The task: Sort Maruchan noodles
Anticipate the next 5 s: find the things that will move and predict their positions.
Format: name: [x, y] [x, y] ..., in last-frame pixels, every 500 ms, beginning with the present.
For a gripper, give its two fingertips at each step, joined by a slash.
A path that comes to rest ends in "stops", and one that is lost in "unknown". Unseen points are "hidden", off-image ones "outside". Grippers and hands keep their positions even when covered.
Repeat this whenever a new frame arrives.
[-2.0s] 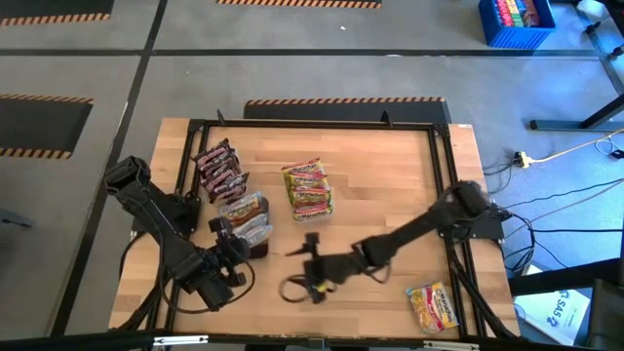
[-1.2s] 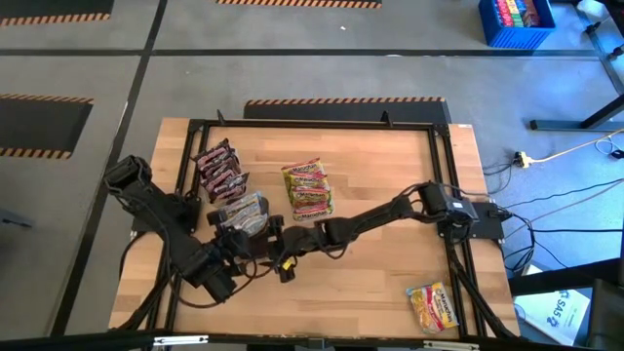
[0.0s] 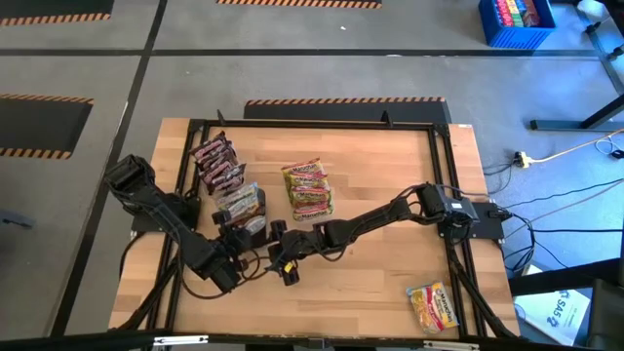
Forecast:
yellow and light blue noodle packet: [432, 307] [432, 307] [432, 307] [432, 307] [432, 307] hidden hidden [368, 281] [369, 282] [368, 282] [360, 285]
robot's left gripper: [245, 226]/[247, 232] [246, 221]/[250, 230] [241, 210]/[247, 218] [244, 213]/[249, 221] [255, 231]/[260, 241] [260, 244]/[265, 254] [276, 252]/[279, 263] [313, 279]/[314, 290] [331, 270]/[333, 281] [331, 265]/[333, 275] [329, 262]/[332, 271]
robot's right gripper: [264, 267]/[260, 247] [270, 256]/[269, 236] [273, 257]/[272, 237] [305, 279]/[303, 256] [392, 306]/[396, 285] [416, 311]/[427, 296] [371, 298]/[374, 278] [364, 291]/[367, 271] [395, 308]/[401, 291] [378, 289]/[387, 282] [360, 278]/[368, 269]

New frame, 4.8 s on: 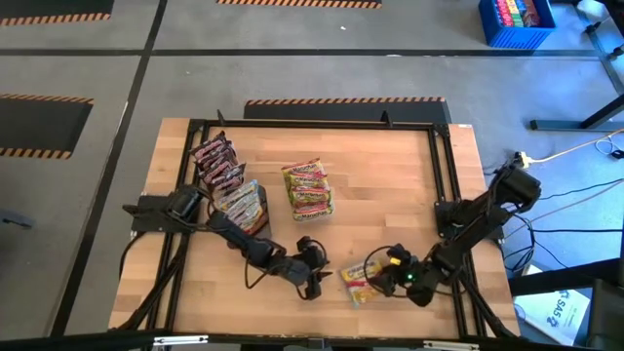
yellow and light blue noodle packet: [365, 282] [354, 289] [353, 289] [356, 291] [360, 292] [351, 293] [335, 287] [329, 282] [327, 280] [286, 252] [253, 233]
robot's left gripper: [330, 264]/[332, 273] [330, 262]/[332, 271] [326, 290]/[326, 300] [333, 281]/[335, 290] [337, 272]/[339, 281] [332, 279]/[332, 290] [332, 281]/[331, 294] [329, 275]/[328, 292] [327, 278]/[327, 286] [285, 249]/[286, 258] [247, 224]/[250, 232]
robot's right gripper: [368, 278]/[377, 270] [355, 283]/[362, 274] [355, 284]/[362, 274] [354, 283]/[361, 274] [355, 295]/[360, 285] [352, 297]/[352, 292] [339, 295]/[338, 288] [330, 289]/[329, 281] [327, 290]/[327, 277] [335, 291]/[333, 271] [335, 288]/[335, 269]

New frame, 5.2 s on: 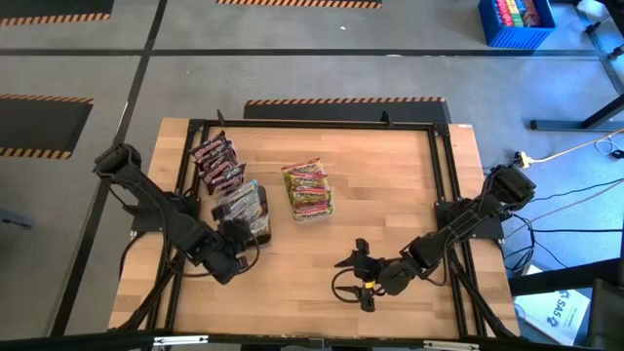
robot's left gripper: [247, 227]/[250, 235] [248, 233]/[251, 240] [247, 233]/[250, 245] [252, 228]/[255, 242] [267, 211]/[267, 225] [256, 192]/[256, 206] [257, 197]/[257, 210] [250, 194]/[250, 207] [244, 185]/[246, 197] stops
robot's right gripper: [336, 288]/[335, 268] [336, 288]/[335, 268] [336, 288]/[335, 268] [338, 288]/[337, 269] [342, 241]/[341, 229] [357, 211]/[357, 209] [381, 189]/[381, 188] [389, 190]/[389, 190] [389, 197]/[389, 196] stops

